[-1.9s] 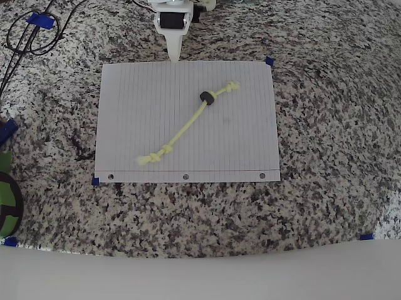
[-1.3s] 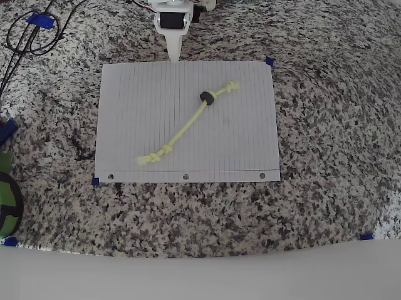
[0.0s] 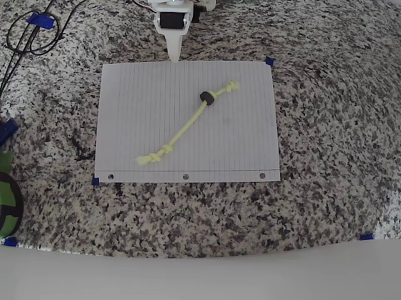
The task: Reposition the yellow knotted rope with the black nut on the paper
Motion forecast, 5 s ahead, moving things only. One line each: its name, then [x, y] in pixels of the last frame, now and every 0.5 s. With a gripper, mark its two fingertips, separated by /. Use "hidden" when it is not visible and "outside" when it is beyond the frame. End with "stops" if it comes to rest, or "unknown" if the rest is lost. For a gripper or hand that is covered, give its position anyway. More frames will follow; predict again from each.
yellow knotted rope: [187, 124] [187, 124] [187, 124] [187, 124] [187, 124] [187, 124] [187, 124] [187, 124] [187, 124] [186, 120] [181, 118]
black nut: [207, 98] [207, 98] [207, 98] [207, 98] [207, 98] [207, 98] [207, 98] [207, 98] [207, 98] [205, 95] [199, 97]
white robot gripper: [174, 61]/[174, 62] [177, 61]/[177, 62] [185, 59]/[185, 60] [202, 53]/[203, 55] [218, 61]/[220, 62] [227, 78]/[230, 82] [219, 83]/[227, 91] [219, 85]/[228, 95] [223, 84]/[232, 93] [225, 84]/[229, 89] [225, 91]/[226, 94]

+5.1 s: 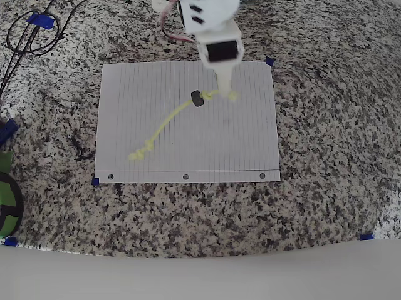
yellow knotted rope: [180, 118] [127, 82] [150, 75] [173, 88] [189, 91] [196, 103] [197, 106] stops
black nut: [197, 98] [129, 83] [136, 89] [155, 94] [169, 98] [172, 99] stops
white robot gripper: [224, 93]/[226, 96] [136, 62]/[140, 63] [174, 58]/[176, 59] [217, 70]/[219, 71] [236, 74]/[239, 74] [239, 76]/[246, 76] [182, 86]/[182, 91] [147, 93]/[145, 105] [147, 100]/[146, 117] [151, 102]/[149, 118] [149, 107]/[148, 119]

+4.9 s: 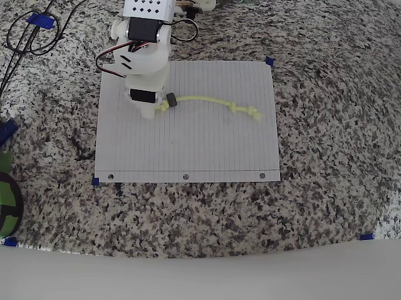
yellow knotted rope: [198, 106] [197, 106] [182, 109] [141, 98] [104, 73] [91, 60] [94, 65] [124, 82] [155, 91] [172, 86] [181, 83]
black nut: [172, 100] [172, 100] [156, 105] [132, 103] [114, 85] [98, 73] [90, 77] [107, 99] [129, 111] [144, 103] [154, 98]
white robot gripper: [150, 106]/[148, 119] [148, 111]/[147, 118] [130, 109]/[129, 113] [103, 87]/[105, 90] [75, 50]/[82, 56] [65, 38]/[73, 46] [83, 53]/[93, 57] [136, 77]/[146, 76] [186, 81]/[194, 79] [212, 76]/[220, 72] [222, 73]/[231, 69]

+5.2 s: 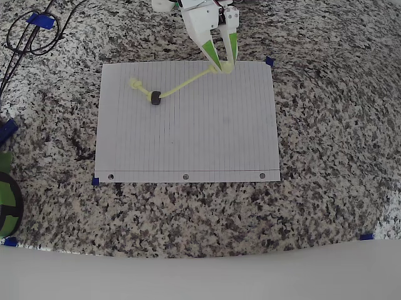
yellow knotted rope: [182, 82] [185, 83] [191, 88] [191, 88] [191, 88] [191, 88] [191, 88] stops
white robot gripper: [222, 73]/[232, 69] [225, 73]/[238, 68] [217, 75]/[237, 71] [170, 79]/[185, 83] [141, 73]/[144, 78] [143, 69]/[142, 76] [140, 70]/[138, 78] [140, 67]/[138, 72] [143, 67]/[142, 70] [161, 66]/[161, 68] [170, 62]/[170, 63]

